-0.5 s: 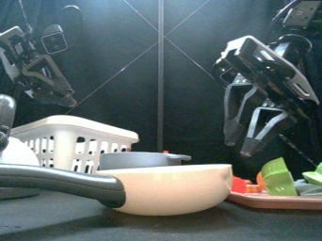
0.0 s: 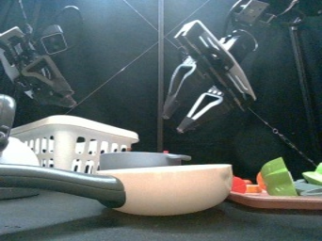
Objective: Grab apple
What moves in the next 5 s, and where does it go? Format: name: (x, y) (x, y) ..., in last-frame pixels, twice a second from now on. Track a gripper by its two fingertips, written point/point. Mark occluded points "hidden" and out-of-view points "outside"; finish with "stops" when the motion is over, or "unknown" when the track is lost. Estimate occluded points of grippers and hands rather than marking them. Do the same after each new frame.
right gripper: (166, 118)/(180, 132) (151, 122)/(170, 136) (136, 126)/(160, 141) (121, 130)/(150, 145) (118, 147)/(145, 159) (111, 157)/(138, 166) (111, 162)/(139, 169) (110, 166)/(141, 172) (111, 167)/(141, 174) (112, 168)/(143, 174) (114, 168)/(142, 174)

